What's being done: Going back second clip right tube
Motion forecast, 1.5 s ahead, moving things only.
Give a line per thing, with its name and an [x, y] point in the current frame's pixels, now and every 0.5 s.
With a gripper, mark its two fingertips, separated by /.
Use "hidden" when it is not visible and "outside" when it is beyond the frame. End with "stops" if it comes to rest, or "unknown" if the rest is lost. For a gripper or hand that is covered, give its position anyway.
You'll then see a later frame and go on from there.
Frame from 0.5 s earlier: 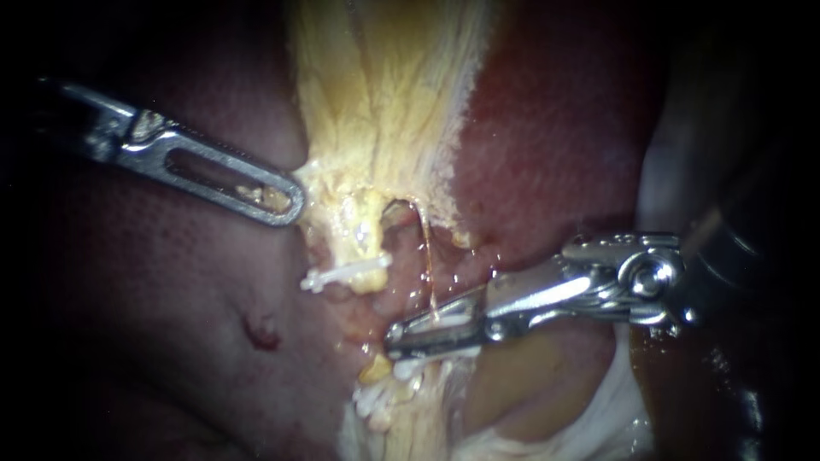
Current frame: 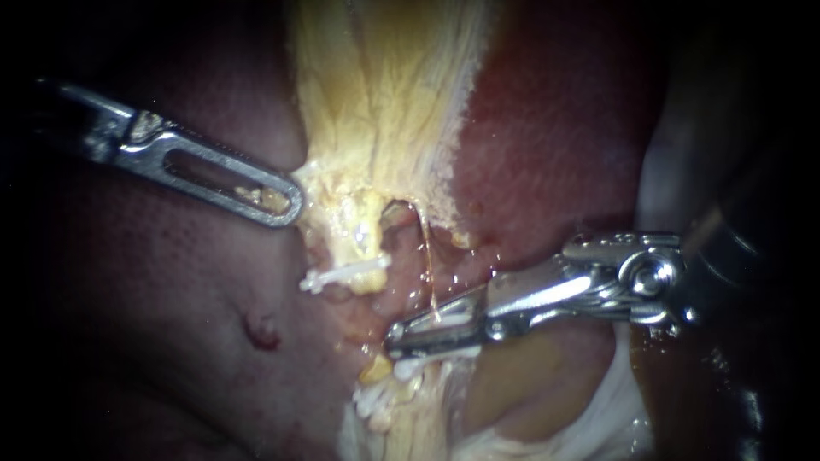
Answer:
white surgical clip: [428, 333] [427, 313] [421, 301] [421, 306]
white surgical clip: [430, 360] [428, 344] [425, 331] [425, 335]
right gripper: [389, 333]/[387, 351] [393, 306]/[392, 346] [416, 268]/[416, 331] [475, 232]/[476, 305]

